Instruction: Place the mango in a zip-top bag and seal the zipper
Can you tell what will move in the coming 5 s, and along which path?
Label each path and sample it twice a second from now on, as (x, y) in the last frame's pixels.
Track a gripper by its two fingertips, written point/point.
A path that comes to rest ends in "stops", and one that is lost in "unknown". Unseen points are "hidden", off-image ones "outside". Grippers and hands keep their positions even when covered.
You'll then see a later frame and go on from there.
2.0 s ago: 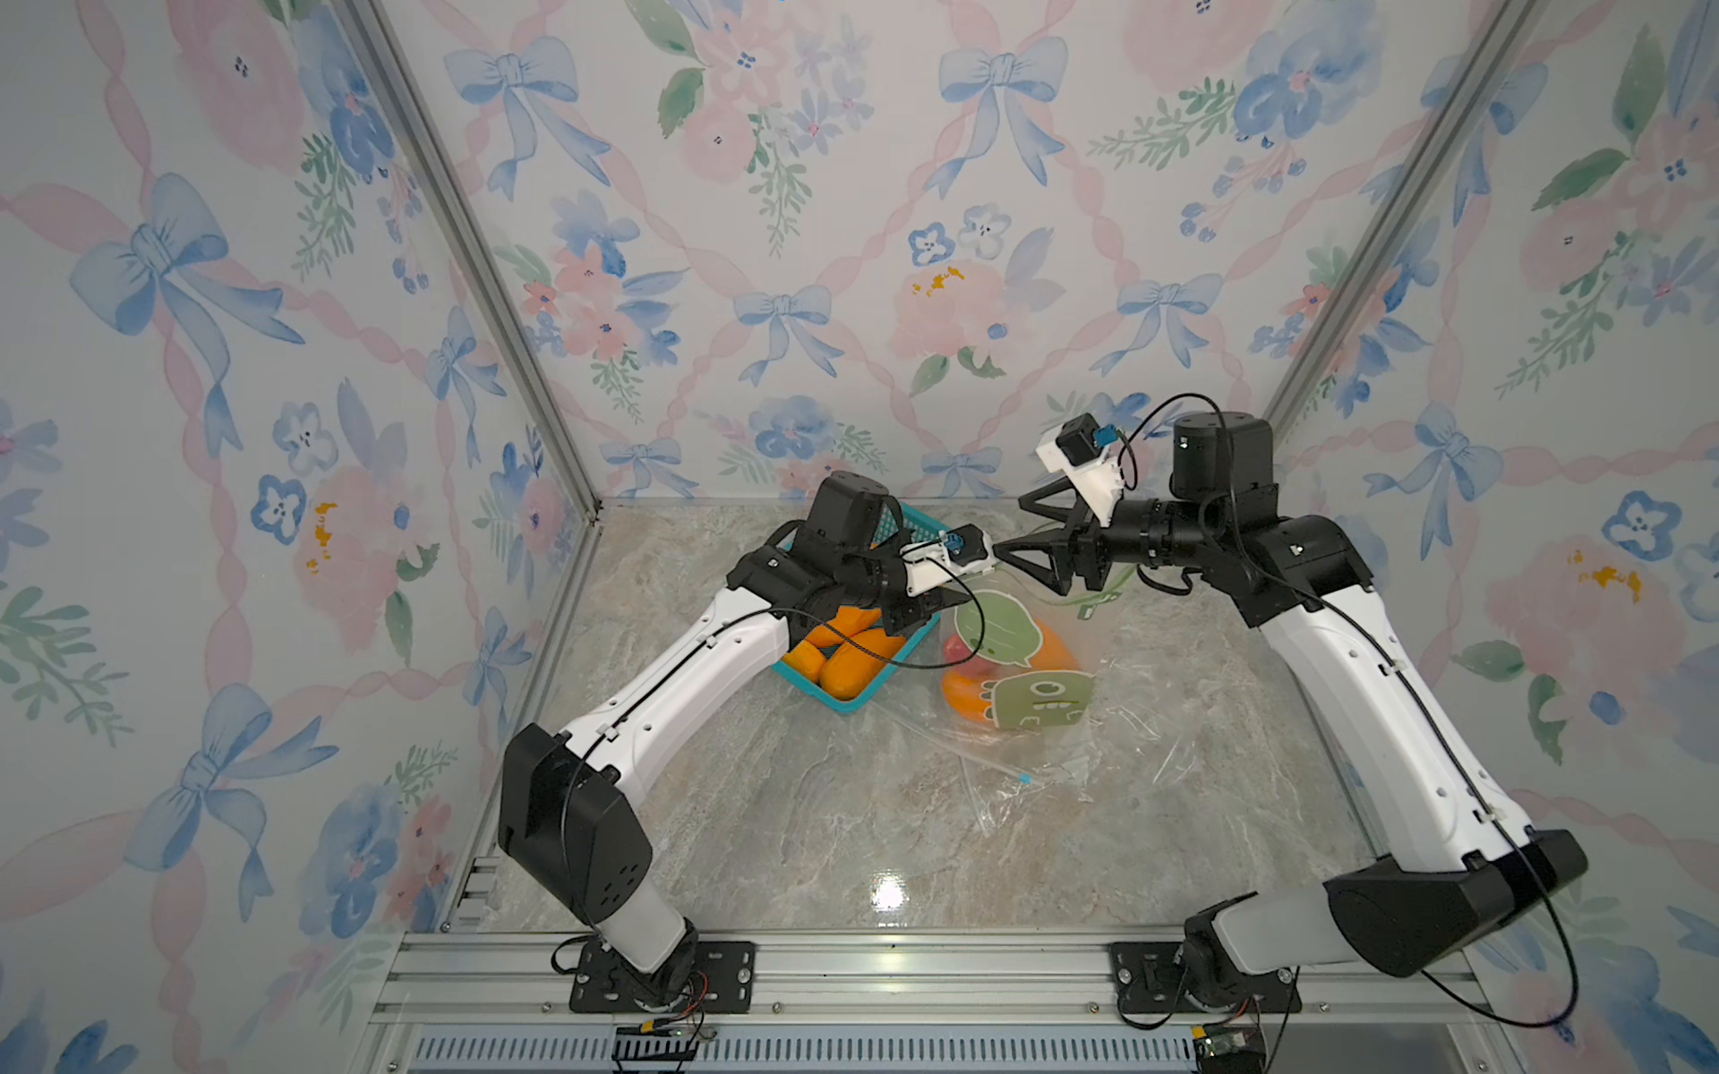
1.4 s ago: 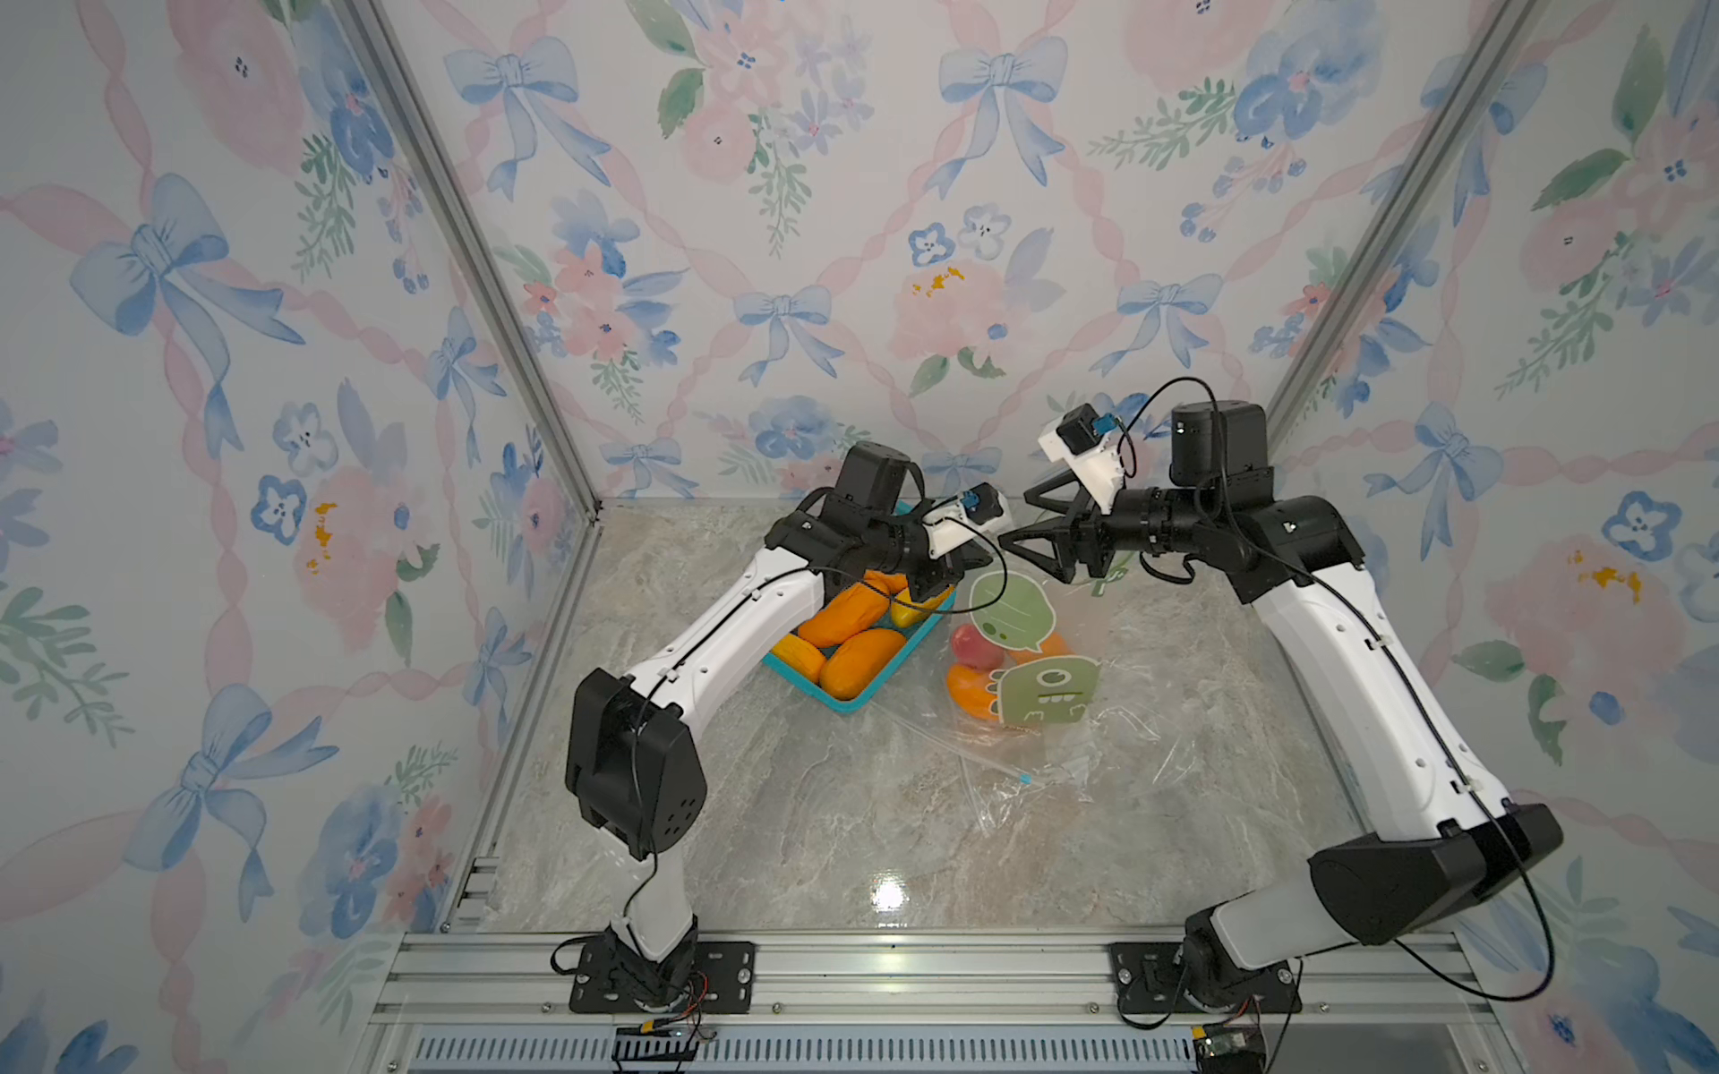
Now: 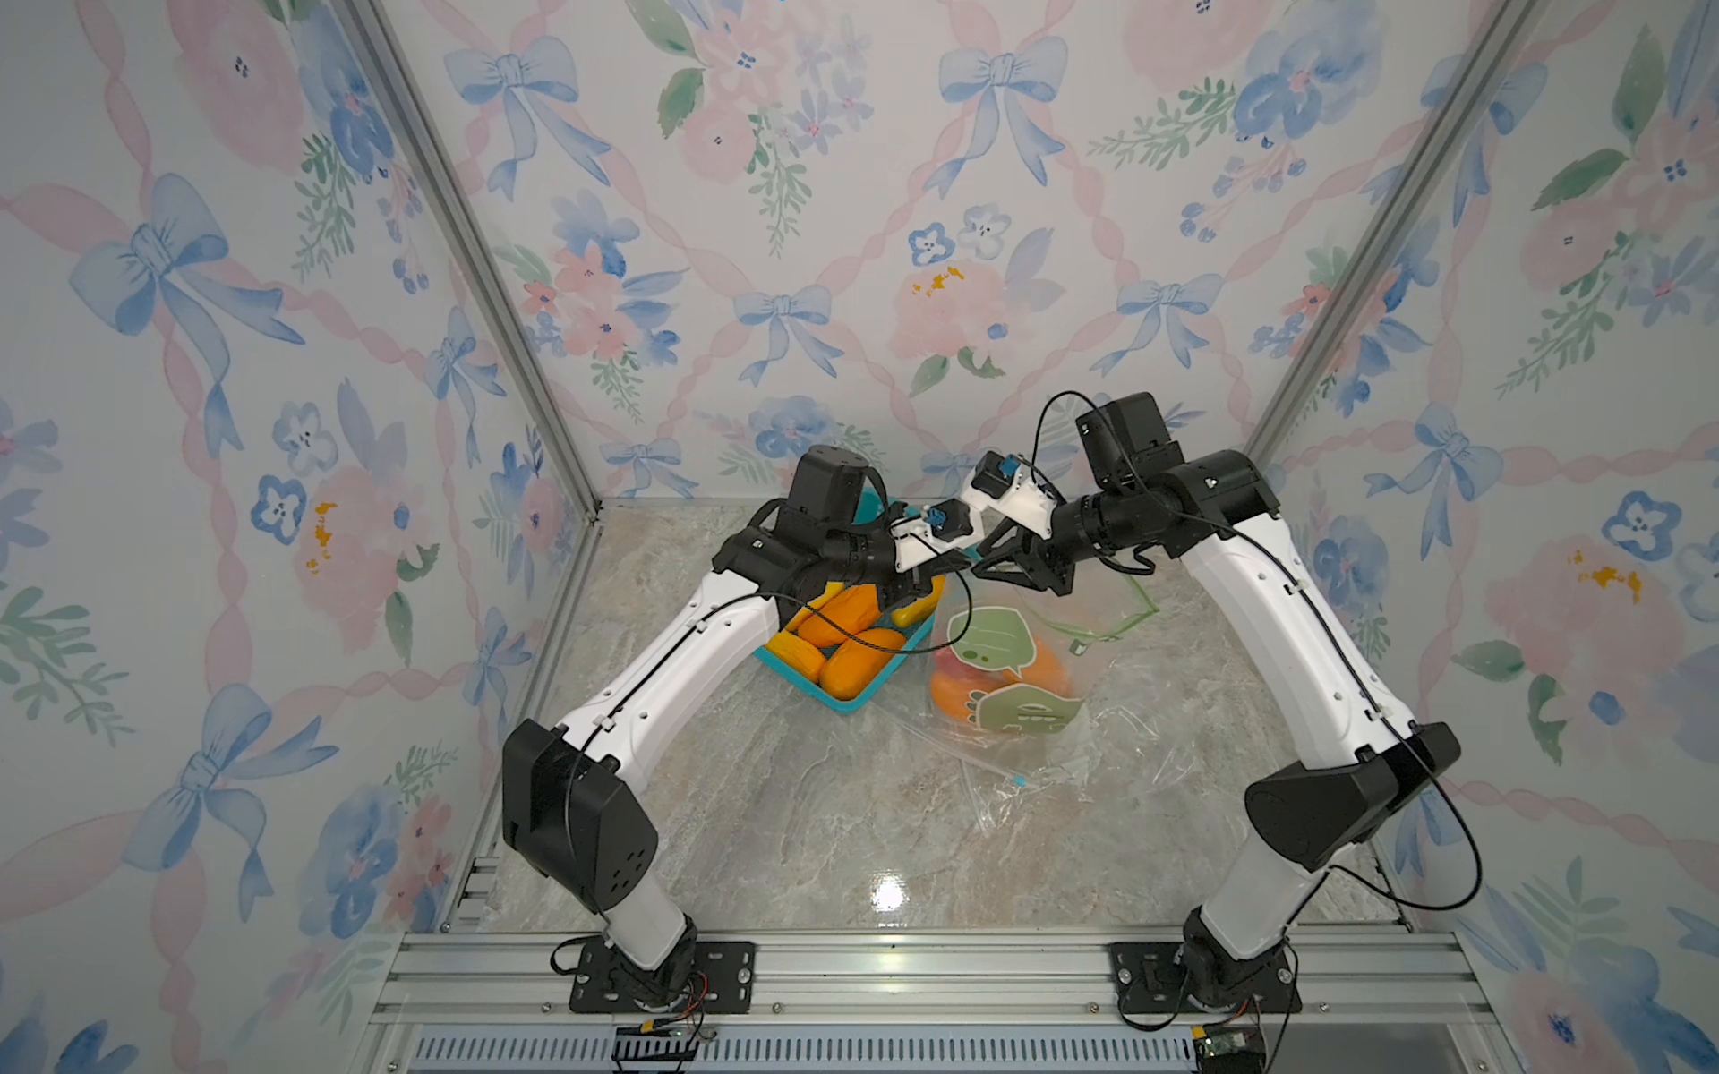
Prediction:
green-printed zip bag with fruit: (1021, 658) (1021, 655) (1021, 655) (1019, 653) (1011, 643) (1003, 632) stops
robot's left gripper: (967, 563)/(967, 565) (964, 560)/(965, 562) (963, 561)/(963, 563) (962, 562)/(963, 564) (960, 560)/(961, 562) (933, 541)/(933, 543) stops
robot's right gripper: (973, 572)/(977, 553) (975, 570)/(980, 555) (980, 563)/(987, 544) (974, 563)/(980, 546) (972, 558)/(975, 549) (999, 554)/(1002, 546) (1004, 558)/(1010, 541) (958, 552)/(965, 527) (955, 551)/(961, 530) (957, 545)/(958, 540) (970, 548)/(971, 544)

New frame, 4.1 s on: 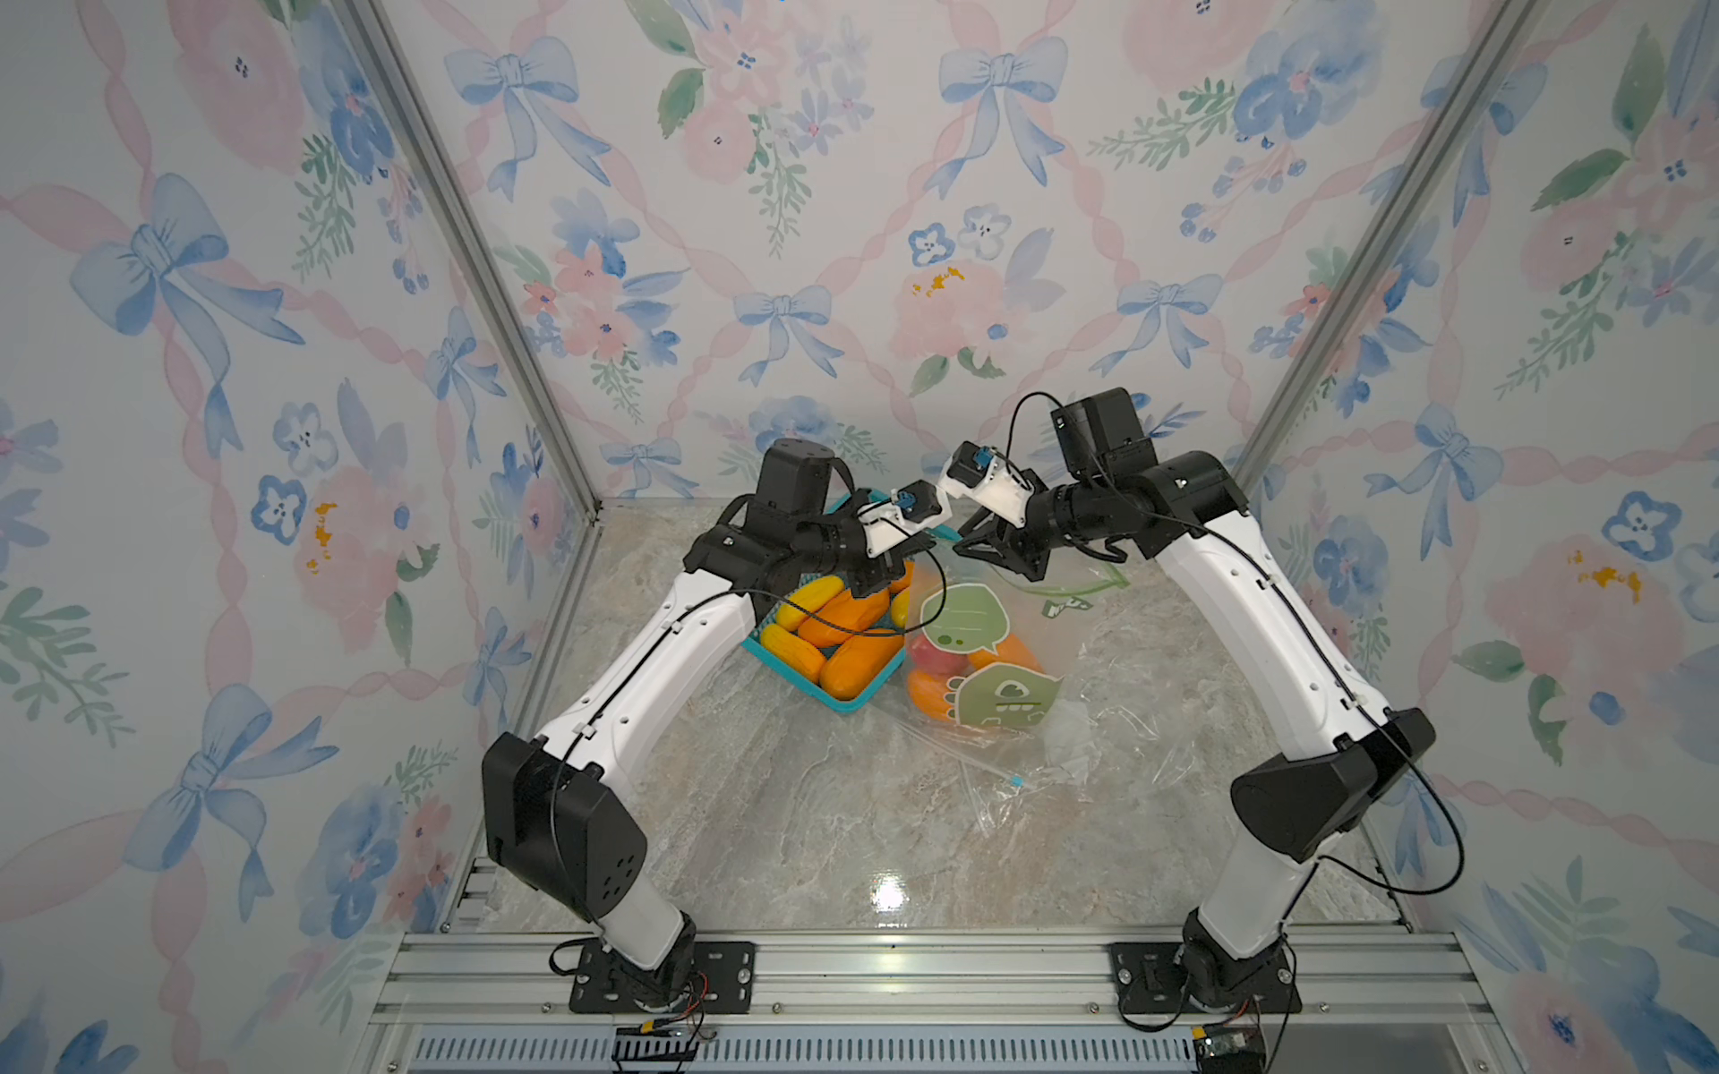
green-printed zip bag with fruit: (991, 636) (991, 635) (991, 634) (991, 631) (990, 626) (993, 618) (1048, 567) (1109, 510) (1107, 495) (1105, 479) (1096, 463)
clear zip bag with blue slider: (1021, 714) (1021, 714) (1021, 714) (1021, 714) (1021, 714) (1021, 714) (1016, 707) (1010, 697) (1013, 691) stops
robot's left gripper: (932, 542)/(933, 544) (931, 542)/(932, 543) (927, 533)/(928, 535) (910, 523)/(911, 525) (887, 511)/(888, 513) (890, 506)/(891, 507) (1017, 454)/(1019, 456) (1047, 411)/(1048, 412) (1052, 394)/(1054, 395) (1048, 385)/(1050, 386) (1027, 395)/(1029, 395)
robot's right gripper: (955, 550)/(959, 534) (957, 546)/(959, 541) (976, 549)/(977, 545) (1021, 555)/(1023, 551) (1065, 556)/(1067, 552) (1086, 551)/(1089, 547) (1164, 472)/(1170, 470) (1235, 419)/(1241, 418) (1230, 404)/(1236, 404) (1233, 369)/(1239, 368) (1190, 369)/(1195, 369)

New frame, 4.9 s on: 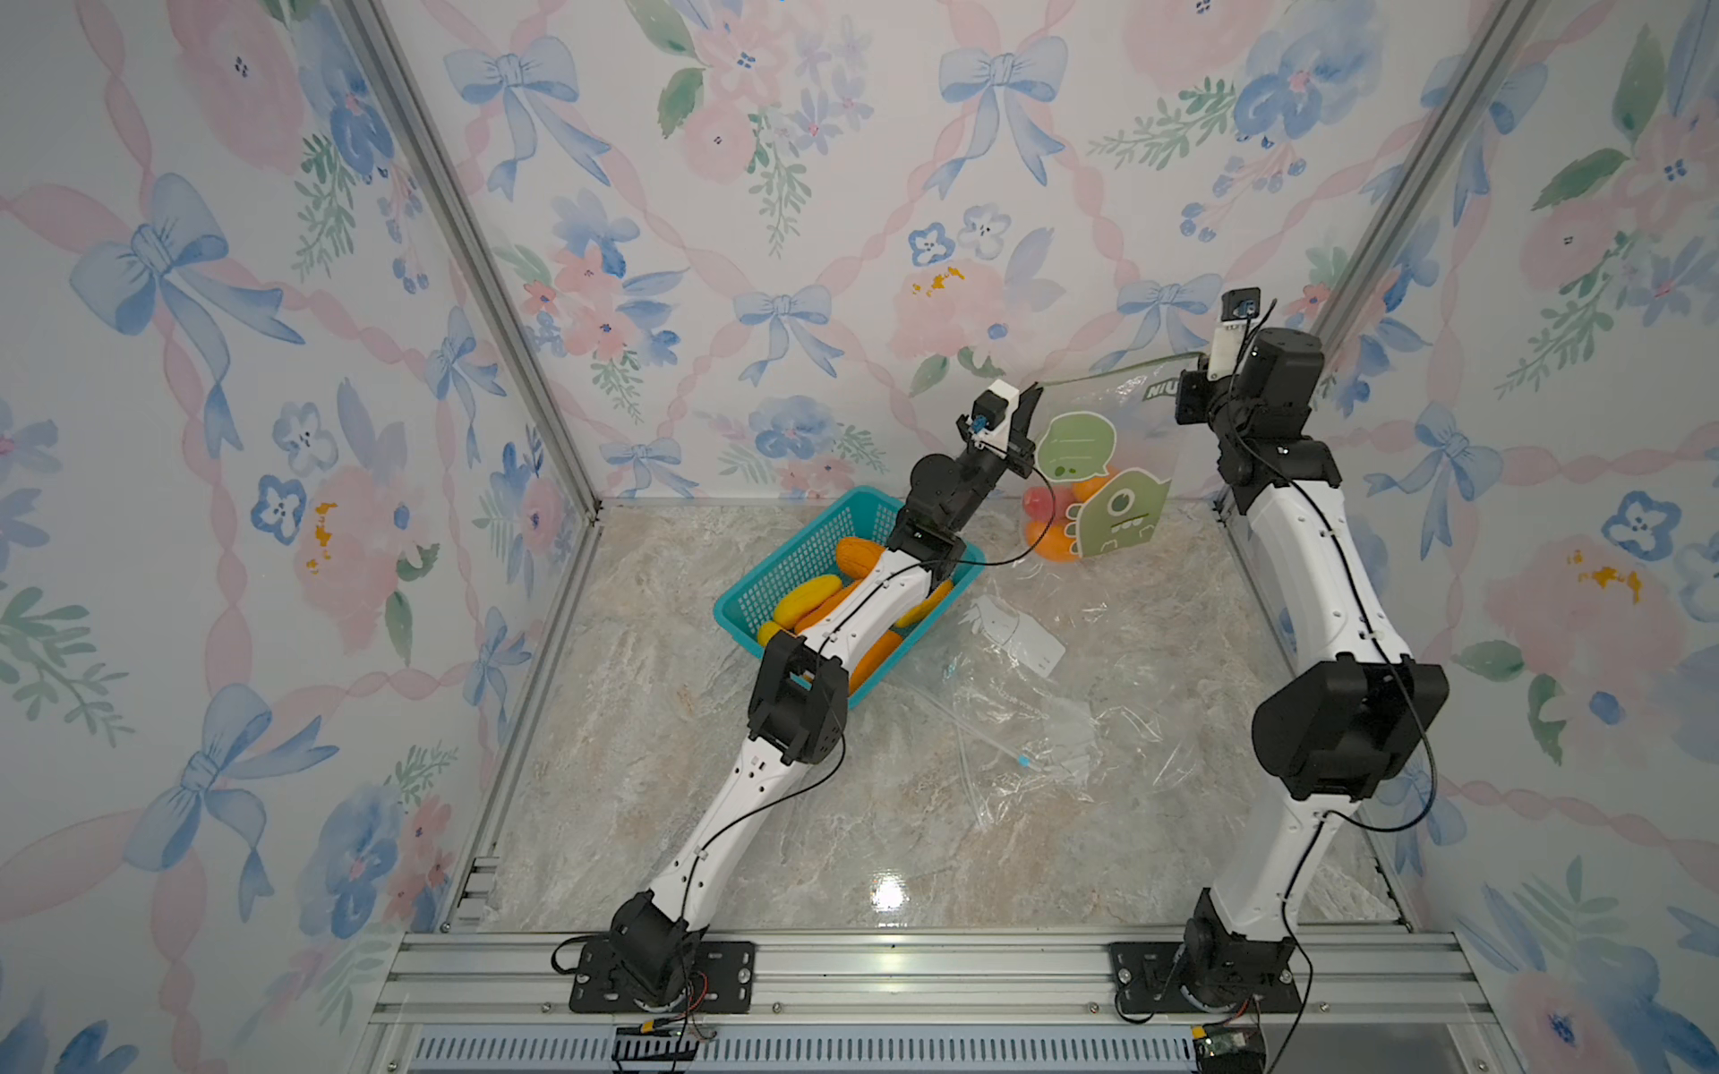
green-printed zip bag with fruit: (1104, 467) (1066, 448) (1026, 451) (1041, 480) (1044, 505) stops
clear zip bag with blue slider: (1018, 679) (1016, 677) (1015, 677) (1019, 696) (1021, 720) stops
robot's left gripper: (1039, 385)/(1041, 386) (983, 393)/(984, 393) (957, 391)/(959, 391) (969, 427)/(970, 427) (973, 451)/(975, 451) (955, 442)/(997, 463) (871, 444)/(942, 458) (775, 629)/(840, 614) (732, 705)/(790, 676) stops
robot's right gripper: (1208, 355)/(1214, 355) (1137, 353)/(1142, 352) (1108, 357)/(1113, 355) (1120, 417)/(1124, 417) (1134, 421)/(1145, 420) (1133, 450)/(1184, 448) (1092, 491)/(1152, 484) (959, 713)/(1002, 685) (930, 775)/(959, 747) (932, 766)/(952, 748) (938, 752)/(948, 744)

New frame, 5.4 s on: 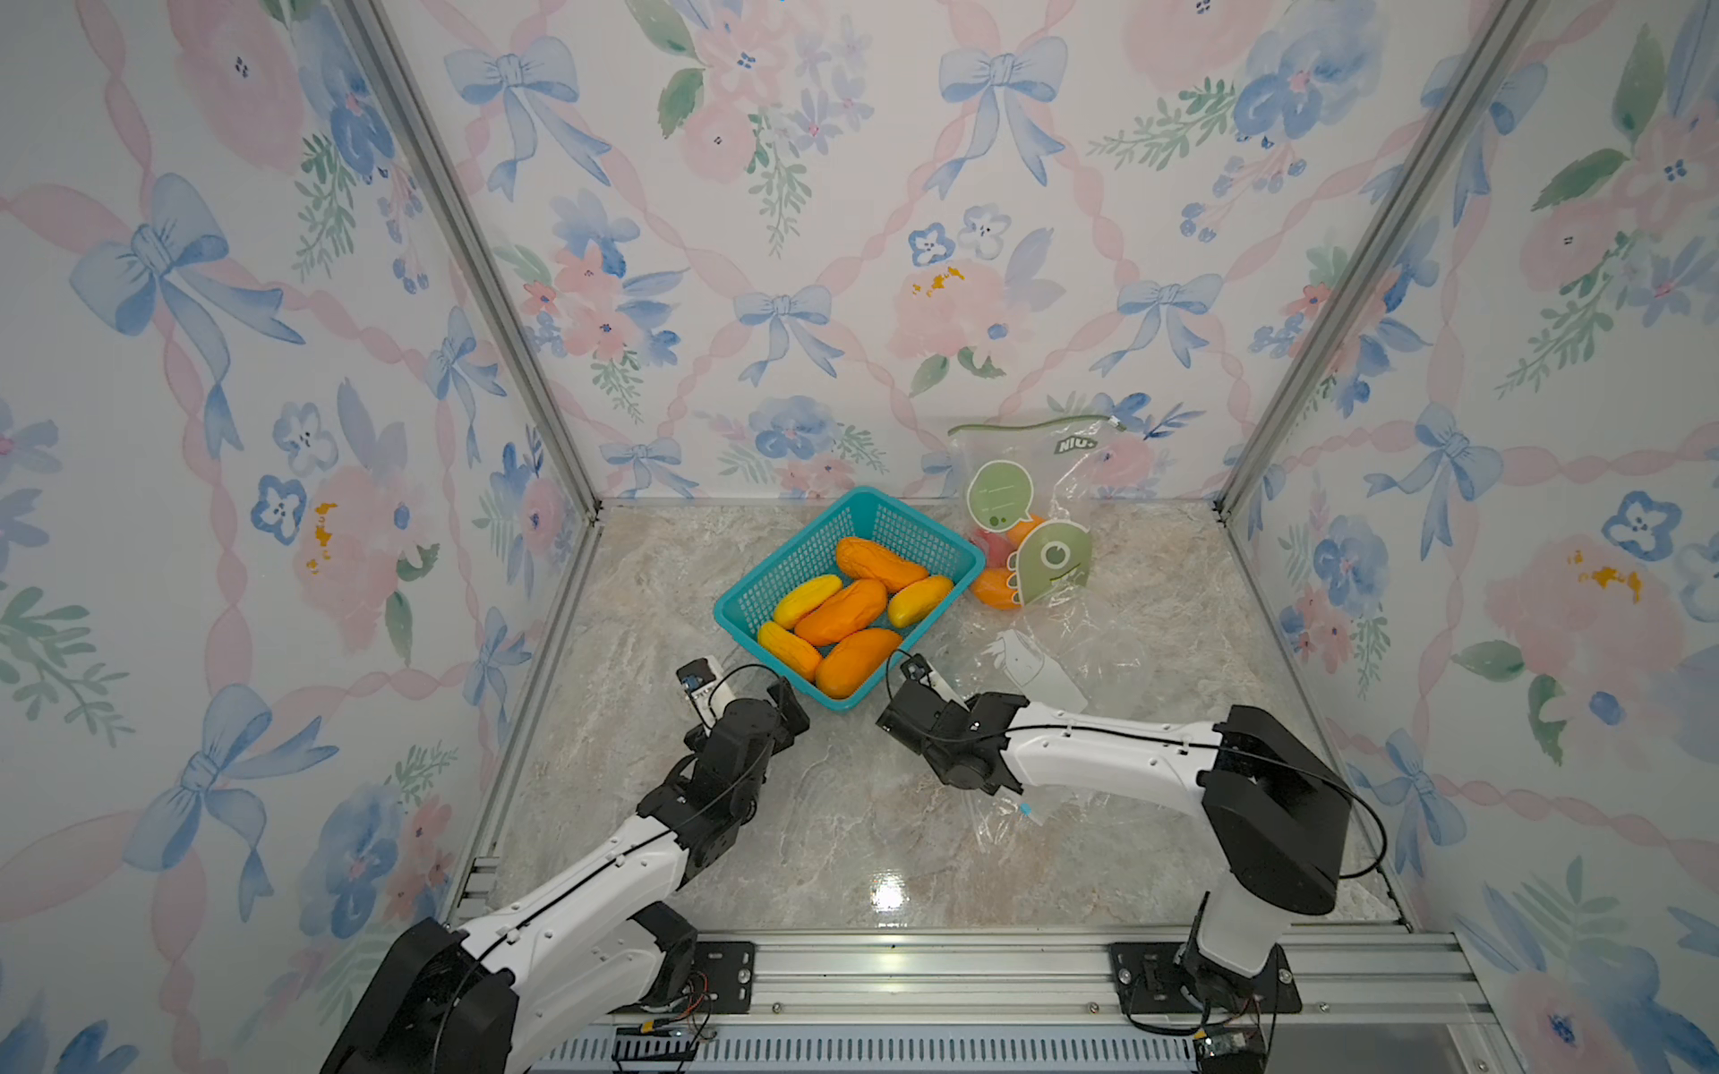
clear zip bag with blue slider: (1031, 720) (1069, 703) (1056, 701) (1054, 704) stops
robot's left gripper: (727, 712)/(785, 681) (814, 648)/(875, 640) (931, 634)/(989, 640) (971, 651)/(989, 652) (966, 640)/(967, 640) (976, 629)/(977, 629) (969, 624)/(970, 624) (943, 607)/(944, 606) (997, 597)/(998, 597) (974, 629)/(984, 628) (888, 585)/(947, 583)
robot's right gripper: (958, 722)/(958, 722) (1025, 657)/(1026, 657) (1008, 637)/(1008, 637) (1009, 629)/(1009, 629) (1085, 595)/(1105, 594) (1006, 607)/(1058, 596) (997, 632)/(1046, 623) (1048, 626)/(1051, 626) (1114, 602)/(1114, 602) (1080, 644)/(1080, 644) (1051, 630)/(1051, 630)

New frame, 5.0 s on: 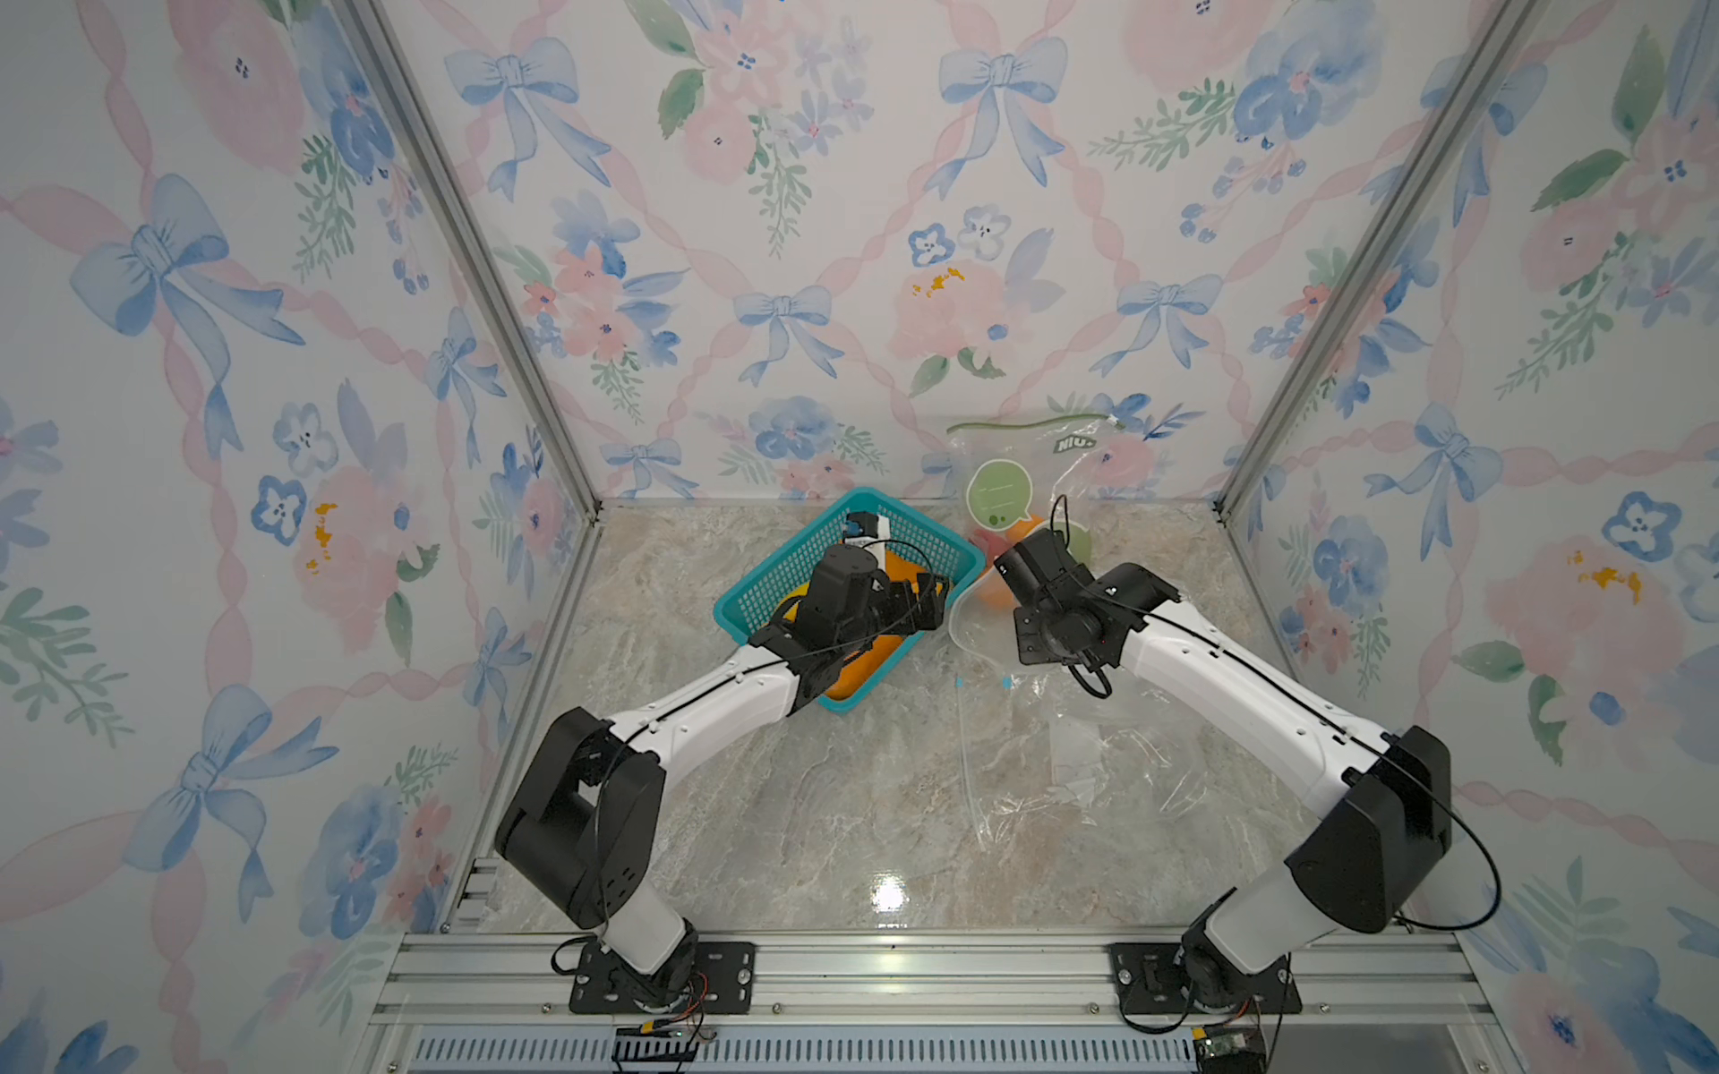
orange mango: hidden (841, 612) (841, 617) (838, 620) (837, 621) (849, 585) (890, 546) (956, 562) (992, 574) (1002, 593) (1023, 632)
robot's left gripper: (888, 585)/(947, 583) (827, 566)/(875, 578) (840, 576)/(881, 594) (832, 590)/(879, 614) (838, 593)/(869, 610) (855, 540)/(891, 556) (876, 529)/(914, 546) (950, 527)/(986, 558) (987, 553)/(1019, 581) (984, 551)/(1022, 583) (969, 540)/(1017, 578)
robot's right gripper: (1051, 630)/(1051, 630) (1045, 628)/(1045, 628) (1045, 629)/(1045, 629) (1046, 629)/(1047, 629) (1045, 630)/(1046, 630) (1043, 632)/(1043, 632) (1021, 629)/(1021, 629) (1001, 617)/(1001, 617) stops

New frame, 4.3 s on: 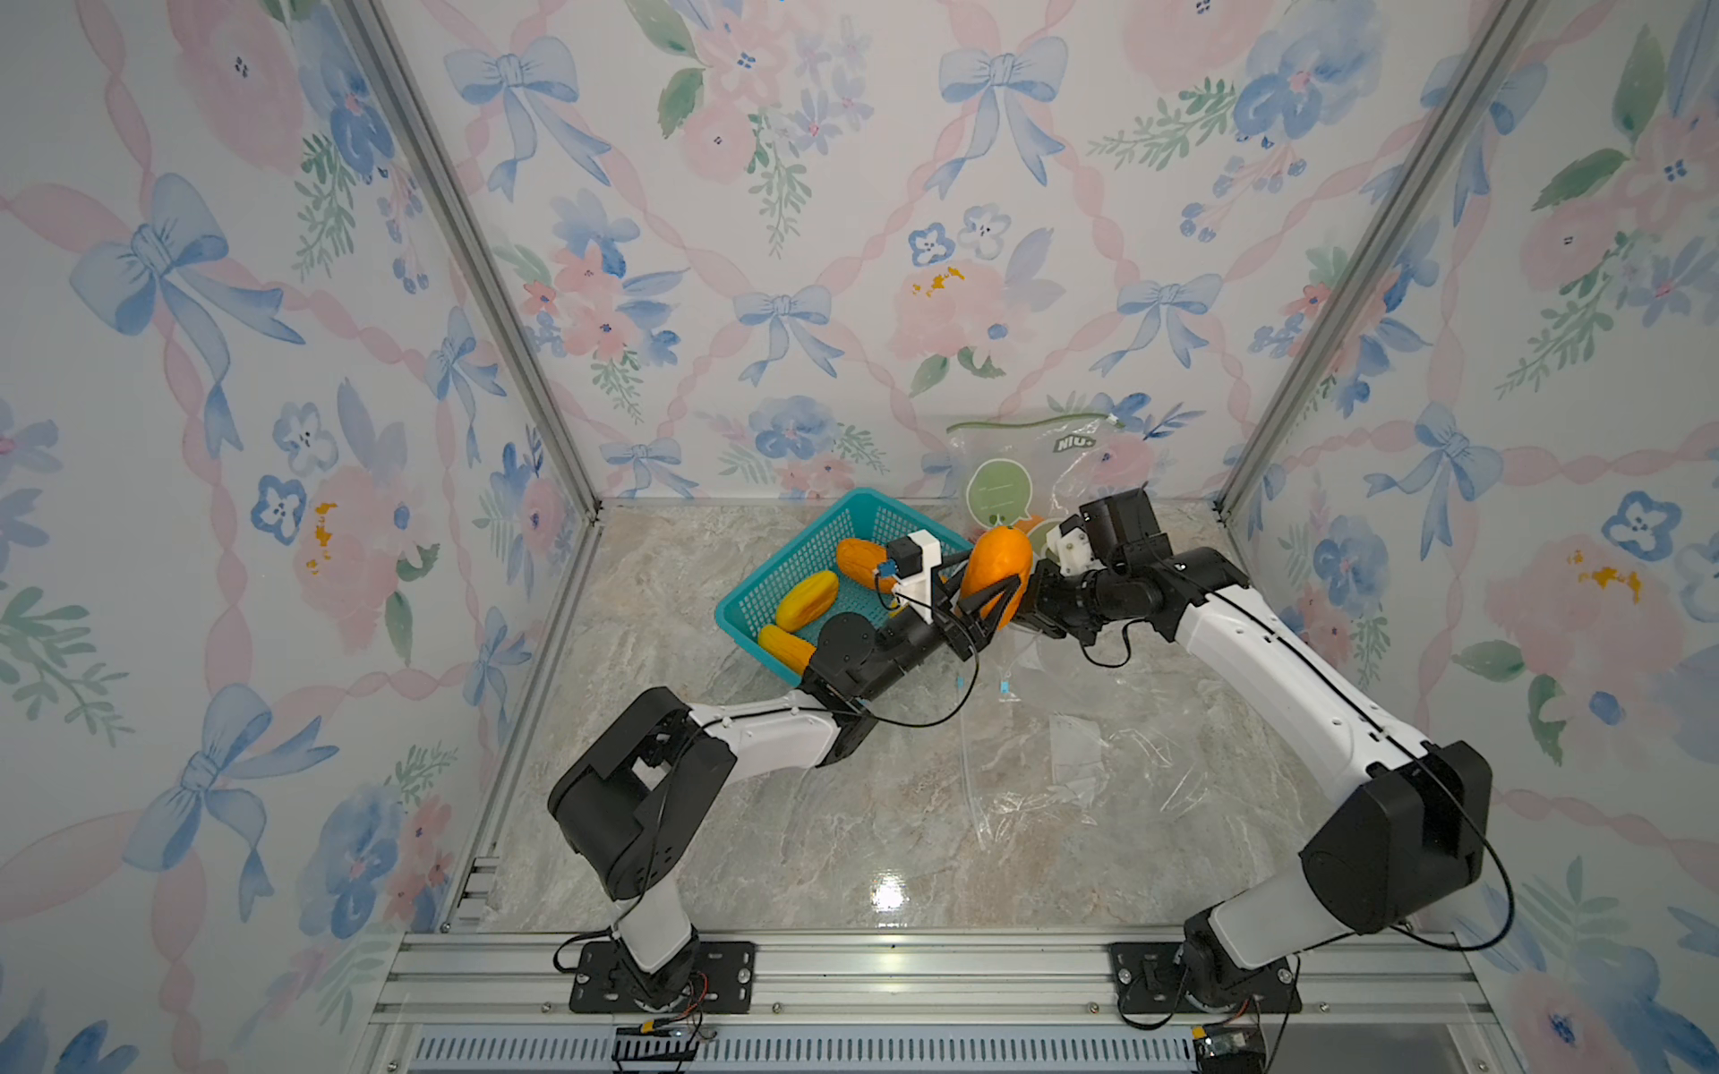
orange mango: (994, 577) (1015, 617) (1036, 656) (1050, 682) stops
yellow mango: (806, 599) hidden hidden hidden (806, 608) (806, 612) (811, 618) (833, 558) (887, 563) (935, 578) (975, 604)
robot's left gripper: (987, 555)/(1018, 582) (975, 543)/(1023, 582) (924, 523)/(981, 546) (840, 539)/(893, 549) (790, 569)/(837, 581) (798, 586)/(838, 598) (810, 596)/(833, 602) (826, 532)/(852, 537) (899, 544)/(925, 553) (945, 551)/(968, 565) (979, 581)/(1000, 595)

